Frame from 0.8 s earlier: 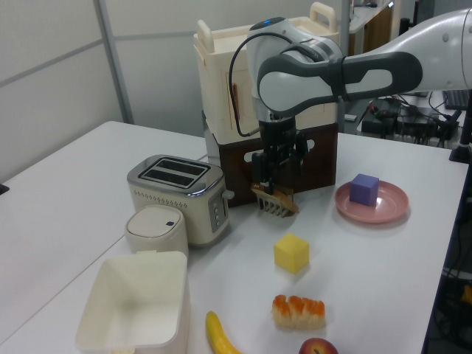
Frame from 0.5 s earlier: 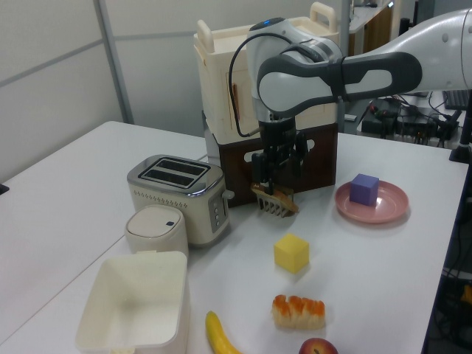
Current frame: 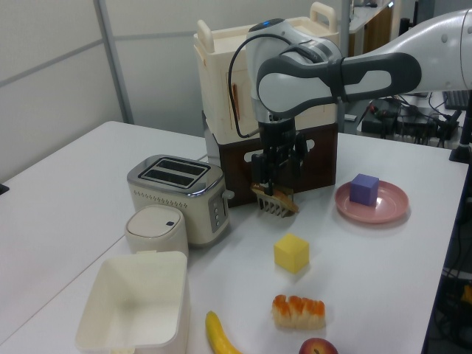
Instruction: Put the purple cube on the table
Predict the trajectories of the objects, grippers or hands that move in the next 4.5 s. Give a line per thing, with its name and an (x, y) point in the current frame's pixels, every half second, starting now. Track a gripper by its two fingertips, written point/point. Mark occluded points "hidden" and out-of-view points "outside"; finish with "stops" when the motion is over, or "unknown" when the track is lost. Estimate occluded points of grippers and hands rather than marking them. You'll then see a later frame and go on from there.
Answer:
purple cube: (364, 190) (364, 190) (364, 190) (364, 190) (365, 189) (364, 186) (342, 193) (307, 224) (308, 243) (308, 243)
gripper: (295, 177)/(270, 194) (299, 174)/(273, 191) (348, 152)/(328, 167) (379, 163)/(362, 179) (385, 175)/(369, 192) (370, 188)/(356, 202) (359, 175)/(349, 185) (315, 199)/(298, 215) (294, 211)/(274, 230) (287, 185)/(265, 204)

